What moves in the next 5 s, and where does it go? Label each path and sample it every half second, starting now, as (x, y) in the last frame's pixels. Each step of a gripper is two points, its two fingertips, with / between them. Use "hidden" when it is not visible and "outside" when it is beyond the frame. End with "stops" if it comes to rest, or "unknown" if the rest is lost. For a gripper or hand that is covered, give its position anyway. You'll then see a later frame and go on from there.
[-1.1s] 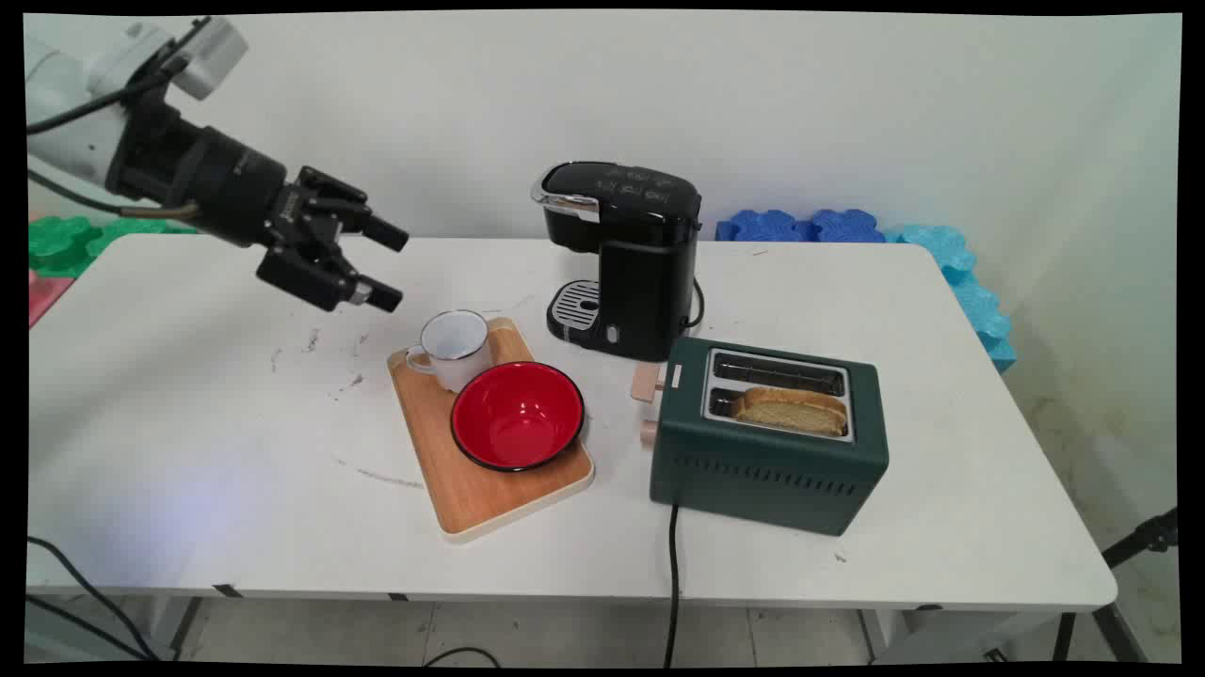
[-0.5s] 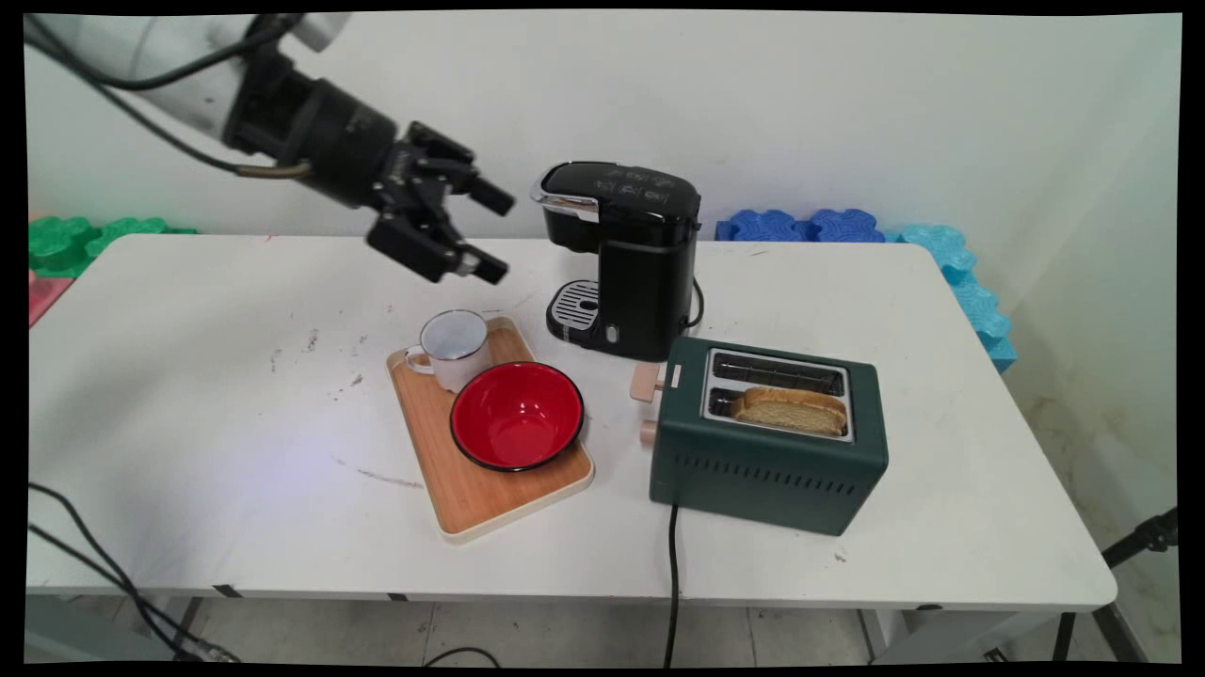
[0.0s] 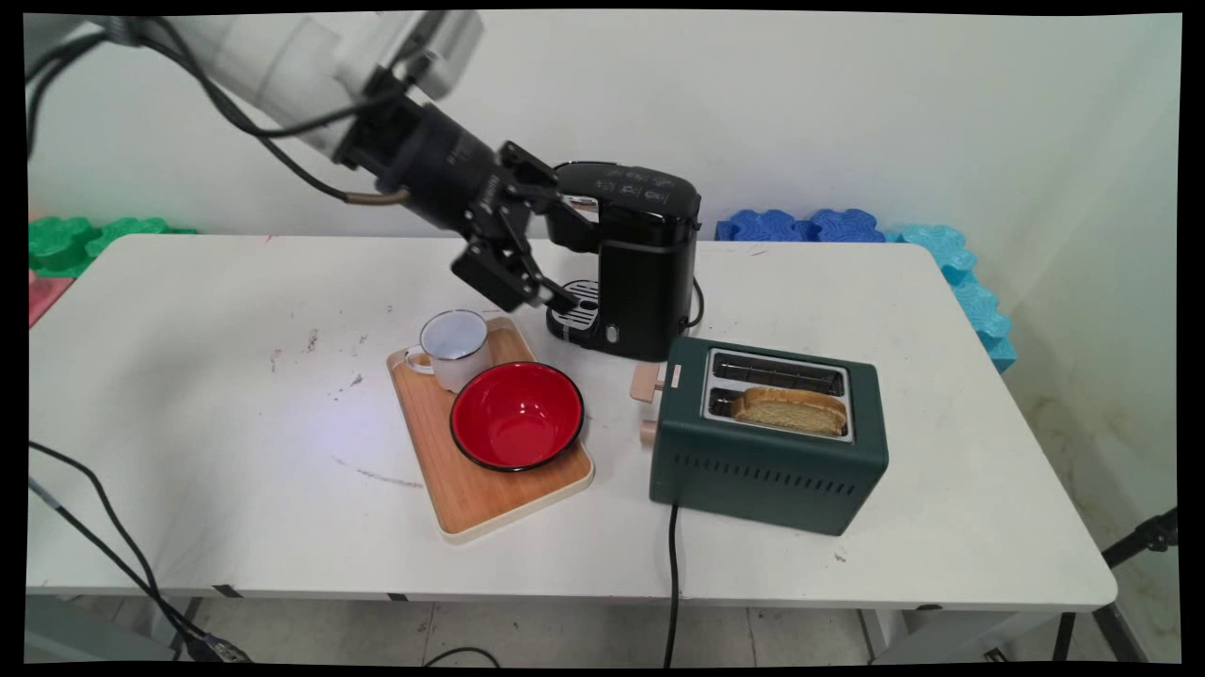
beige toaster lever: (644, 382) (644, 382) (644, 382) (644, 382) (644, 382) (644, 385) (643, 394) (643, 402) (642, 411) stops
black robot gripper: (589, 241)/(572, 307) (623, 287)/(615, 326) (633, 326)/(629, 337) (641, 348)/(636, 356) (650, 365)/(644, 372) (657, 374)/(651, 381) (656, 382)/(651, 390) (656, 391)/(650, 399) (655, 399)/(649, 406) stops

